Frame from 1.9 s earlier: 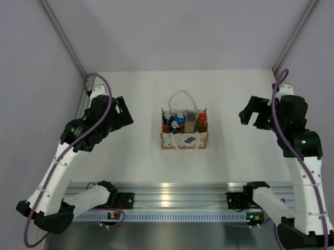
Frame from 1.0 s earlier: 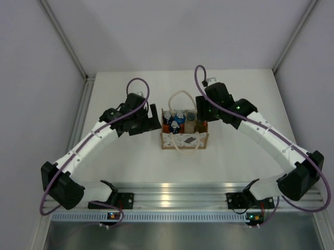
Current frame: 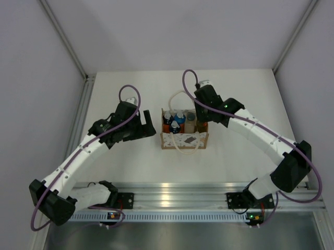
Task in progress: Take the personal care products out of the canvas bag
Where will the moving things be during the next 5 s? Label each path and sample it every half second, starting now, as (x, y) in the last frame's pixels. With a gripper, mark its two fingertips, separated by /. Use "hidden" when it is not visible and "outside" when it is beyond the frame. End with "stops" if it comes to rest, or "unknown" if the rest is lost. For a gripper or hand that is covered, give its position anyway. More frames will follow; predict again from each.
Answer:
yellow bottle with red cap: (201, 126) (201, 126) (201, 126) (201, 124) (204, 114) (219, 109) (230, 111) (229, 110) (227, 108) stops
robot's left gripper: (137, 136)/(155, 132) (135, 133)/(153, 129) (132, 132)/(150, 128) (131, 132)/(150, 128) (130, 131)/(149, 127) (130, 132)/(149, 127) (129, 132)/(148, 128) (126, 134)/(145, 130) (125, 136)/(144, 131) (128, 136)/(147, 130) (128, 137)/(147, 131)
robot's right gripper: (199, 117)/(205, 116) (199, 117)/(205, 116) (199, 117)/(204, 116) (200, 114)/(205, 113) (203, 99)/(209, 98) (216, 85)/(223, 84) (239, 95)/(245, 95) (232, 95)/(237, 95) (225, 93)/(237, 92) (213, 83)/(229, 81) (189, 112)/(202, 111)

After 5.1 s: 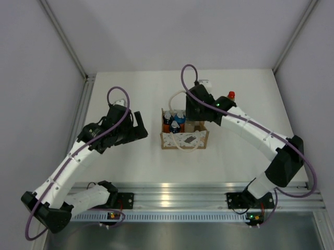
clear bottle with grey cap: (190, 125) (190, 125) (191, 125) (193, 126) (195, 124) (200, 120) (216, 111) (240, 114) (251, 121) (251, 115) (251, 113)
robot's right gripper: (189, 116)/(201, 116) (185, 120)/(197, 121) (187, 123)/(197, 123) (188, 124)/(196, 123) (191, 121)/(200, 120) (194, 113)/(203, 112) (209, 101)/(219, 100) (243, 113)/(253, 114) (250, 117)/(258, 119) (250, 106)/(258, 108) (251, 81)/(264, 85)

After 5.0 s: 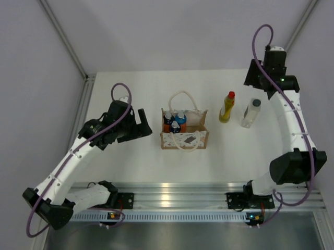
orange bottle with navy top: (175, 133) (175, 133) (175, 133) (175, 133) (175, 133) (175, 133) (176, 132) (178, 127) (180, 122) (201, 117) (228, 114)
robot's right gripper: (247, 81)/(260, 84) (177, 108)/(185, 105) (171, 125)/(177, 122) (173, 125)/(177, 123) (172, 125)/(176, 122) (173, 124)/(176, 123) (175, 124)/(177, 122) (176, 117)/(178, 116) (179, 110)/(182, 108) (202, 98)/(205, 97) (233, 101)/(237, 101)

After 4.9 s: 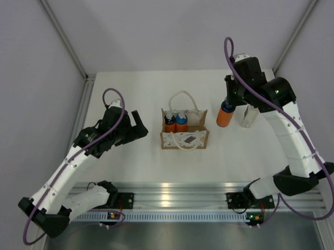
orange bottle with navy top: (225, 113) (241, 124) (257, 134) stops
orange bottle with light blue top: (181, 124) (181, 124) (181, 124) (181, 124) (181, 124) (181, 124) (181, 124) (182, 124) (182, 124) (183, 123) (185, 116)
robot's right gripper: (229, 99)/(232, 98) (257, 117)/(261, 117) (264, 123)/(267, 124) (259, 117)/(271, 122) (211, 108)/(220, 107) (183, 113)/(190, 110) (180, 114)/(186, 112) (181, 114)/(184, 113) (180, 115)/(183, 114) (180, 111)/(183, 110) (184, 102)/(187, 101)

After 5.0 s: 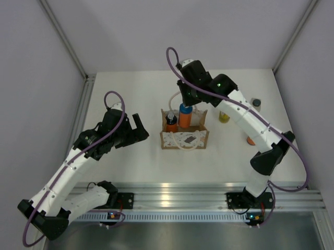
orange bottle with light blue top: (185, 115) (195, 109) (217, 108) (233, 122) (234, 127) stops
robot's left gripper: (130, 140)/(148, 134) (130, 140)/(148, 134) (130, 141)/(148, 135) (130, 141)/(148, 135) (130, 141)/(148, 136) (131, 123)/(150, 120) (147, 116)/(168, 118) (159, 117)/(175, 119) (167, 116)/(177, 116) (168, 114)/(175, 114) (168, 114)/(174, 114)
robot's right gripper: (184, 101)/(187, 100) (194, 94)/(197, 93) (218, 90)/(222, 89) (238, 106)/(241, 106) (238, 115)/(241, 116) (234, 115)/(241, 116) (236, 106)/(249, 108) (233, 111)/(247, 113) (229, 117)/(242, 119) (228, 120)/(241, 121) (226, 120)/(239, 121)

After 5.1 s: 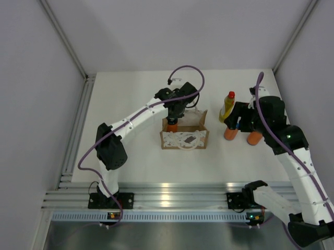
orange bottle with navy top: (172, 125) (173, 125) (174, 123) (170, 116) (155, 105) (135, 104) (131, 126) (134, 128) stops
robot's left gripper: (169, 114)/(174, 114) (170, 114)/(174, 114) (171, 113)/(175, 113) (170, 102)/(174, 101) (152, 87)/(157, 86) (124, 90)/(129, 89) (125, 115)/(129, 114) (125, 117)/(133, 115) (114, 110)/(133, 104) (80, 123)/(102, 114) (69, 145)/(93, 137)
robot's right gripper: (226, 120)/(239, 121) (226, 120)/(239, 121) (225, 120)/(238, 121) (225, 120)/(238, 121) (225, 120)/(239, 121) (226, 117)/(240, 118) (228, 114)/(243, 114) (232, 114)/(250, 113) (237, 113)/(259, 111) (251, 126)/(277, 124) (262, 138)/(289, 137)

